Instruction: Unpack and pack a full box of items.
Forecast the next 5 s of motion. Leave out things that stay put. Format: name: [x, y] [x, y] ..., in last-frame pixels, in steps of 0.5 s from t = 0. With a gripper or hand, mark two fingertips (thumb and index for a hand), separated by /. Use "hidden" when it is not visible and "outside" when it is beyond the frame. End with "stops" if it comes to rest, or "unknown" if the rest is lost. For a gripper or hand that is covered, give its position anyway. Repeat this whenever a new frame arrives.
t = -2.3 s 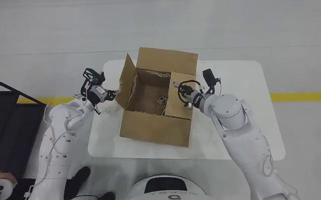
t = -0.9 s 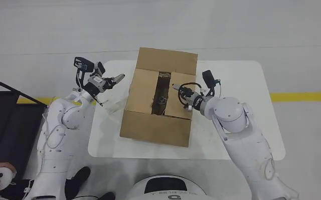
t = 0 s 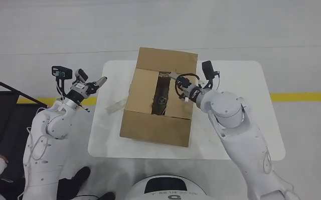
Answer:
human hand: [8, 161]/[5, 165] [4, 162]/[2, 165] [4, 163]/[1, 166] [5, 164]/[2, 167] [6, 166]/[3, 169] [8, 166]/[4, 170] [7, 167]/[4, 170] [4, 169]/[2, 172] outside [3, 173]/[1, 176] [6, 187]/[5, 183]
robot's left gripper: [82, 72]/[107, 79] [82, 72]/[107, 79] [82, 72]/[107, 79] [82, 72]/[107, 79] [82, 72]/[107, 79] [82, 72]/[107, 79] [82, 72]/[107, 79] [92, 79]/[112, 96] [105, 92]/[119, 119] [100, 85]/[115, 112] [114, 94]/[124, 122]
robot's right gripper: [169, 72]/[183, 93] [216, 43]/[206, 71] [208, 41]/[198, 67] [221, 44]/[210, 69] [210, 47]/[196, 70] [209, 43]/[190, 69] [192, 54]/[186, 81] [193, 51]/[186, 79] stops

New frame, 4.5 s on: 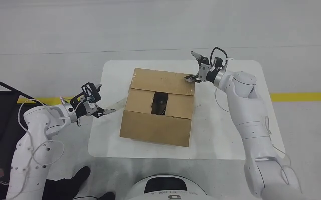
human hand: [3, 173]/[1, 176] [6, 187]/[5, 183] [9, 177]/[7, 174] [14, 176]/[11, 178] [15, 167]/[12, 171] [15, 166]/[12, 170] [14, 169]/[11, 173] [13, 176]/[14, 175] [10, 187]/[20, 176] [9, 195]/[24, 177] [7, 197]/[23, 179]
robot's left gripper: [100, 85]/[115, 112] [114, 94]/[124, 122] [111, 82]/[127, 110] [106, 76]/[125, 101] [105, 74]/[125, 97] [86, 67]/[112, 87] [91, 74]/[115, 94] [104, 79]/[124, 100] [107, 81]/[125, 103] [112, 77]/[130, 100] [119, 77]/[135, 100]
robot's right gripper: [193, 51]/[186, 79] [193, 51]/[186, 79] [193, 51]/[186, 79] [205, 46]/[191, 74] [233, 70]/[203, 93] [205, 79]/[193, 101] [181, 66]/[183, 90] [179, 69]/[184, 92] [182, 67]/[185, 91] [182, 67]/[185, 91] [188, 66]/[188, 90]

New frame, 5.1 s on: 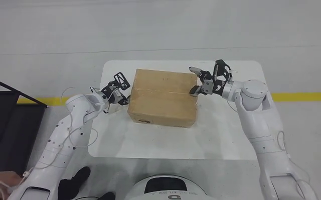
brown cardboard box: [163, 98] [174, 97] [181, 96] stops
clear packing tape strip: [119, 105] [130, 101] [138, 99] [140, 97] [140, 97] [141, 96] [143, 86] [142, 80] [147, 74] [149, 76] [146, 82]
human hand: [7, 197]/[23, 179] [8, 198]/[23, 182] [8, 199]/[23, 181] [6, 197]/[23, 181] [6, 197]/[23, 182] [11, 199]/[25, 188] [11, 199]/[25, 193] [12, 199]/[26, 185] [12, 198]/[27, 183] outside outside
robot's left gripper: [120, 76]/[136, 100] [132, 73]/[146, 99] [142, 70]/[155, 95] [120, 73]/[138, 96] [118, 78]/[138, 99] [128, 79]/[147, 98] [137, 75]/[156, 93] [130, 65]/[151, 83] [131, 56]/[153, 77] [151, 44]/[173, 74] [178, 55]/[203, 88]
robot's right gripper: [190, 66]/[191, 90] [204, 68]/[201, 90] [215, 67]/[205, 89] [203, 70]/[202, 90] [200, 68]/[202, 89] stops

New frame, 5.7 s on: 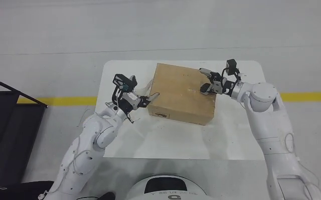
clear packing tape strip: [143, 90] [142, 91] [142, 91] [142, 90] [142, 89] [142, 87] [143, 85] [143, 83] [144, 78] [150, 77] [165, 71]
robot's left gripper: [134, 77]/[160, 95] [125, 89]/[149, 100] [126, 89]/[149, 100] [107, 90]/[132, 96] [124, 91]/[146, 103] [127, 84]/[150, 96] [130, 78]/[153, 89] [128, 74]/[152, 85] [122, 69]/[147, 78] [128, 62]/[156, 74] [147, 49]/[176, 68]

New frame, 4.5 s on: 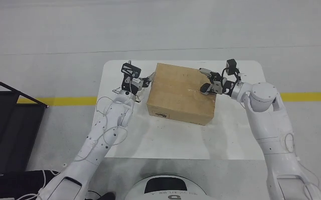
clear packing tape strip: [150, 77] [165, 71] [173, 76] [181, 80] [185, 91] stops
robot's left gripper: [128, 62]/[156, 74] [147, 49]/[176, 68] [176, 44]/[204, 68] [196, 45]/[225, 67] [144, 35]/[176, 51] [110, 62]/[137, 69] [127, 71]/[150, 83] [130, 72]/[152, 85] [133, 71]/[156, 85] [132, 68]/[155, 82] [136, 67]/[159, 82]

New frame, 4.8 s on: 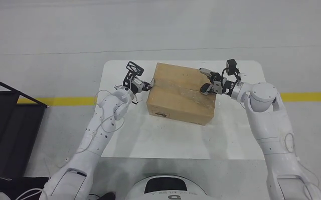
robot's left gripper: [135, 69]/[157, 83] [137, 66]/[159, 81] [138, 67]/[160, 82] [141, 66]/[163, 83] stops
robot's right gripper: [200, 68]/[202, 89] [200, 68]/[202, 89] [202, 67]/[203, 88] [234, 73]/[222, 92] [224, 87]/[221, 105] [219, 98]/[218, 101] [221, 94]/[221, 94] [225, 91]/[225, 92] [226, 87]/[227, 88] [234, 77]/[233, 96] [241, 72]/[233, 96]

